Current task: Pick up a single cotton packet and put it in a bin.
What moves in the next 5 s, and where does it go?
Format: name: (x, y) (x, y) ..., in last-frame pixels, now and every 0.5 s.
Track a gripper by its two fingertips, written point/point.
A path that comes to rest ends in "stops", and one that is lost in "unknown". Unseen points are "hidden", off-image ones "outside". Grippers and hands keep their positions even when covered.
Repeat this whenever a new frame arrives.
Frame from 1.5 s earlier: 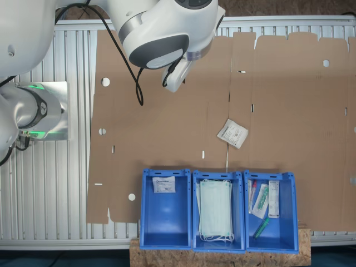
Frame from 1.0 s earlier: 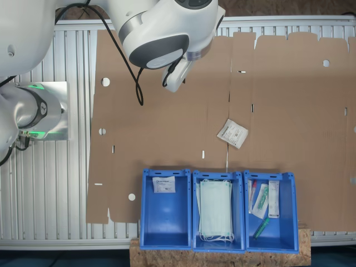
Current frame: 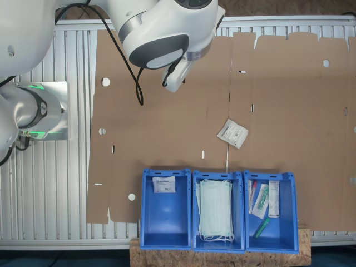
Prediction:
gripper: (199, 57)/(183, 82) (199, 57)/(183, 82) (200, 58)/(184, 82) (206, 66)/(189, 90) (219, 83)/(200, 105) (224, 96)/(206, 116) (235, 104)/(217, 123) (240, 109)/(221, 126) (246, 114)/(227, 130) (243, 117)/(224, 133) (244, 122)/(226, 138)

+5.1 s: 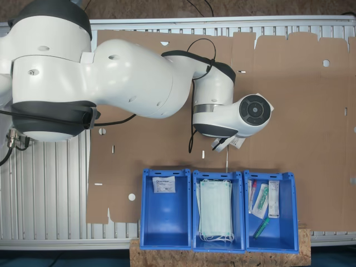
gripper: (244, 123)/(226, 139) (241, 129)/(224, 145) (241, 133)/(224, 149) (241, 132)/(224, 148) (241, 128)/(225, 145) (241, 128)/(225, 144) (241, 128)/(225, 144) (241, 128)/(225, 144) (238, 131)/(228, 141) (235, 135)/(232, 137) (235, 135)/(233, 137)

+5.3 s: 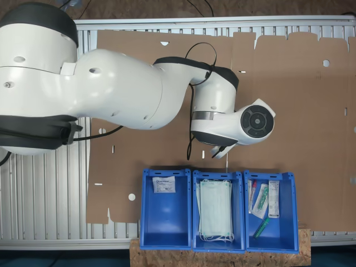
gripper: (235, 134)/(233, 136) (228, 133)/(225, 135) (212, 143)/(210, 146) (194, 166)/(191, 170) (182, 189)/(179, 192) (173, 205)/(170, 208) (167, 213)/(164, 216) (166, 214)/(163, 217) (168, 217)/(165, 220) (168, 217)/(166, 221) (176, 209)/(158, 229)

